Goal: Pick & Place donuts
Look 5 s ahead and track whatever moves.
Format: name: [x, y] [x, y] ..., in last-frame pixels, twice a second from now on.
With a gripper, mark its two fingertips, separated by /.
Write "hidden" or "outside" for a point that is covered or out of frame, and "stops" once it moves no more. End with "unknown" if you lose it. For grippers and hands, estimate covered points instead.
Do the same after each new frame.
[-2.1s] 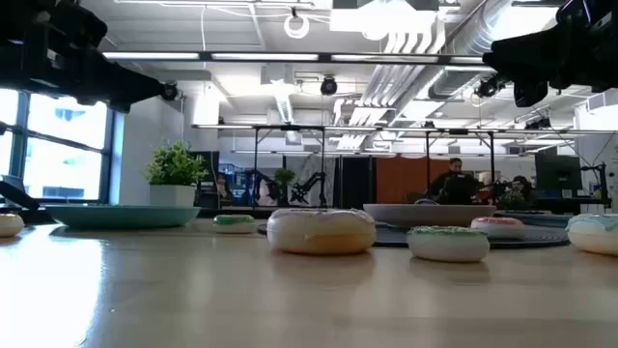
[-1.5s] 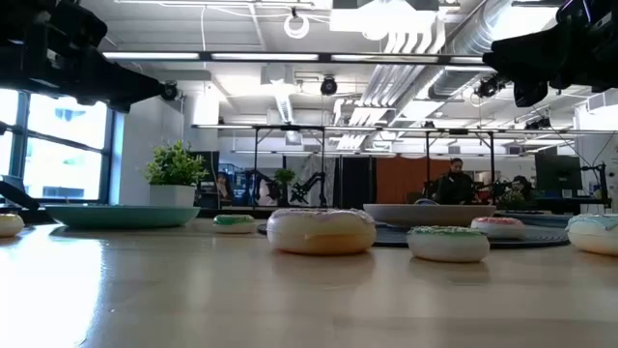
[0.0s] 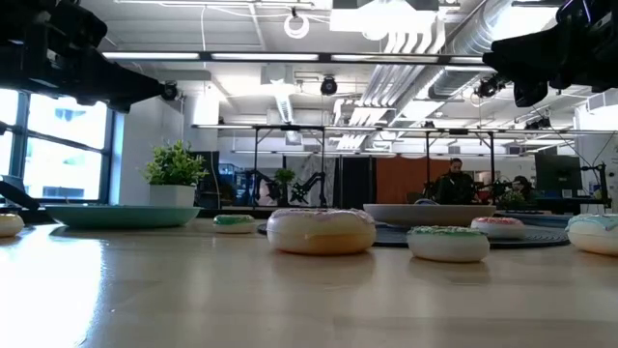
robot's left gripper: [163, 88]/[157, 83] [163, 88]/[157, 83] [163, 88]/[157, 83] [165, 86]/[159, 85] [164, 91]/[158, 90] [166, 77]/[162, 69] [180, 37]/[177, 29] [209, 58]/[205, 46] [269, 135]/[267, 112] [312, 173]/[312, 153] [317, 231]/[321, 224]
robot's right gripper: [491, 47]/[483, 56] [491, 47]/[483, 56] [491, 47]/[483, 56] [491, 47]/[483, 56] [491, 47]/[483, 56] [493, 36]/[485, 46] [498, 27]/[488, 40] [489, 39]/[481, 50] [468, 57]/[464, 66] [463, 86]/[460, 94] [464, 86]/[460, 95]

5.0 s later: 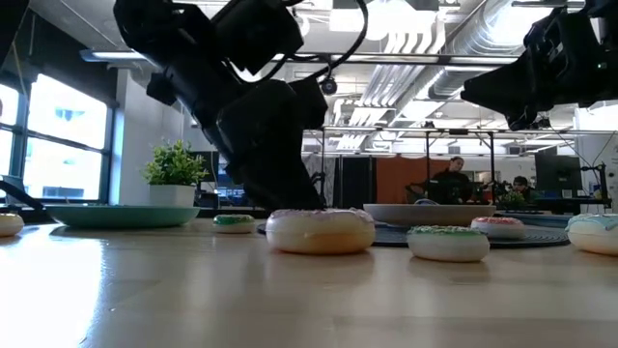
large pink-frosted donut: [321, 231] [255, 167] [193, 155] [157, 198] [156, 207] stops
robot's left gripper: [317, 231]/[321, 224] [289, 157]/[290, 156] [183, 138]/[184, 138] [156, 199]/[160, 198] [155, 190]/[167, 191] [208, 133]/[214, 125] [213, 121]/[215, 111] stops
robot's right gripper: [464, 86]/[460, 95] [463, 86]/[460, 95] [463, 86]/[460, 95] [463, 85]/[460, 95] [464, 60]/[460, 72] [429, 32]/[423, 45] [608, 158]/[584, 166] [605, 201]/[586, 204] [591, 204]/[571, 204] [599, 203]/[575, 204] outside/[601, 242]

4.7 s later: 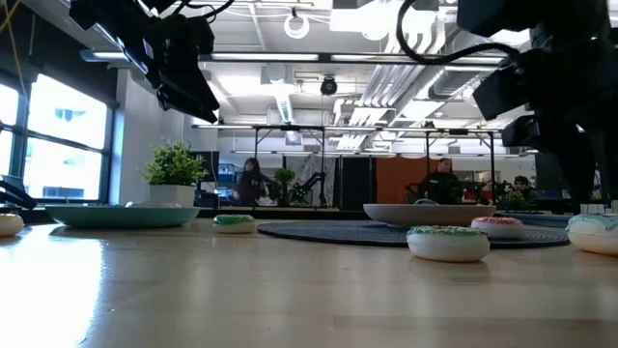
large blue-frosted donut: [603, 234] [600, 225] [405, 112] [218, 116] [165, 175] [162, 189] [164, 193] [166, 197] stops
robot's left gripper: [215, 119]/[217, 107] [215, 119]/[217, 107] [219, 91]/[222, 80] [193, 12]/outside [179, 24]/[181, 12] [178, 24]/[180, 9] [147, 93]/[154, 84] [131, 108]/[124, 84] [78, 62]/[12, 11] outside outside
robot's right gripper: outside/[586, 205] outside/[605, 255] [431, 137]/[431, 138] [210, 95]/[211, 96] [167, 183]/[170, 184] [158, 179]/[170, 181] [166, 159]/[181, 162] [192, 119]/[201, 122] [277, 43]/[282, 52] [277, 41]/[282, 50] [280, 47]/[284, 56]

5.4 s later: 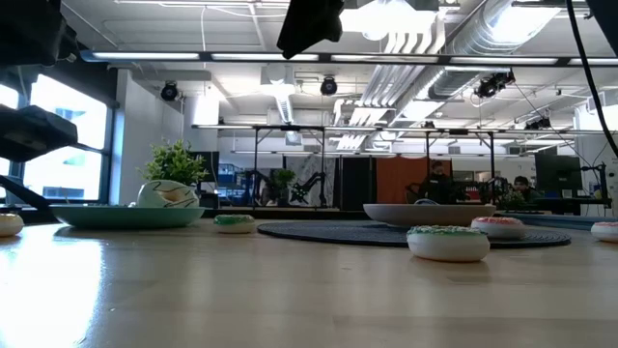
large cream-colored donut: hidden [99, 134] [106, 161] [105, 198] [106, 206] stops
small green-frosted donut: [234, 224] [234, 224] [234, 224] [234, 224] [234, 224] [234, 224] [234, 224] [284, 187] [347, 140] [400, 159] [436, 205]
small red-frosted donut: [497, 228] [497, 228] [497, 228] [497, 228] [497, 228] [497, 228] [497, 228] [503, 228] [511, 227] stops
round dark placemat: [413, 233] [413, 233] [413, 233] [413, 233] [413, 233] [413, 233] [413, 233] [420, 233] [429, 232] stops
pale pink plate: [430, 215] [430, 215] [430, 215] [430, 215] [430, 215] [430, 215] [430, 215] [435, 215] [442, 215] stops
robot's left gripper: outside [109, 129]/[108, 129] [106, 149]/[106, 149] [105, 157]/[112, 163] [140, 132]/[140, 131] [152, 103]/[150, 100] [157, 85]/[158, 80] stops
robot's right gripper: [280, 47]/[284, 56] [281, 48]/[285, 57] [281, 48]/[286, 57] [282, 49]/[286, 58] [285, 50]/[288, 59] [250, 139]/[253, 145] [224, 193]/[230, 192] [237, 221]/[241, 219] [320, 150]/[320, 150] [414, 174]/[414, 174] [431, 204]/[433, 202]

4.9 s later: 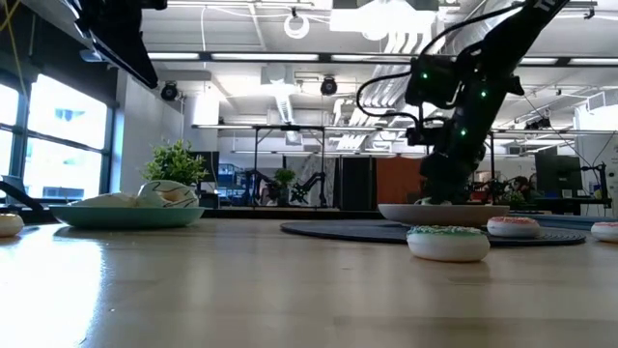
small red-frosted donut: [514, 227] [514, 227] [514, 227] [506, 227] [502, 227] [497, 216] [490, 200] [480, 192] [467, 198] [454, 201] [444, 194]
robot's right gripper: [434, 206]/[435, 204] [413, 174]/[416, 171] [500, 196]/[497, 196] [528, 227]/[525, 227] [507, 217]/[508, 217] [502, 217]/[507, 218] [507, 238]/[510, 237] [451, 166]/[452, 166] [466, 212]/[467, 212] [454, 197]/[462, 194] [454, 198]/[461, 194]

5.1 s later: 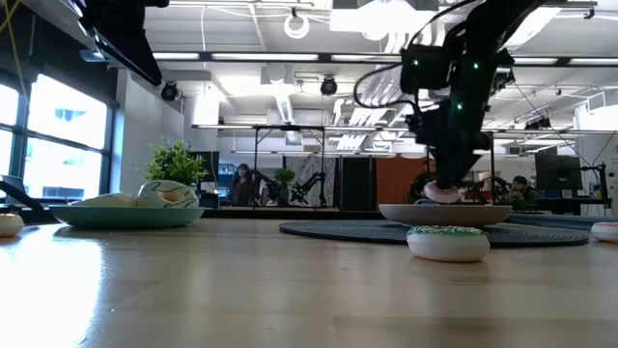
small red-frosted donut: [441, 192] [437, 190] [429, 188] hidden hidden hidden hidden hidden hidden hidden hidden
small orange-red-frosted donut: [610, 232] [610, 232] [610, 232] [610, 232] [610, 232] [610, 232] [609, 232] [607, 231] [604, 231] [521, 176] [442, 174]
round dark placemat: [434, 232] [434, 232] [434, 232] [434, 232] [434, 232] [434, 232] [433, 232] [432, 232] [431, 232] [411, 231] [411, 231]
robot's left gripper: [160, 83]/[161, 78] [218, 90]/[223, 85] [330, 136]/[337, 129] [385, 156]/[393, 151] [400, 164]/[408, 160] [399, 146]/[406, 141] [353, 65]/[356, 57] [300, 27]/[301, 16] [296, 25]/[296, 15] outside outside
robot's right gripper: [444, 196]/[450, 194] [435, 192]/[442, 191] [428, 191]/[435, 192] [418, 187]/[425, 188] [407, 173]/[410, 174] [421, 138]/[424, 141] [590, 167]/[588, 171] outside [614, 234]/[616, 235] [496, 160]/[497, 161] [449, 189]/[449, 189]

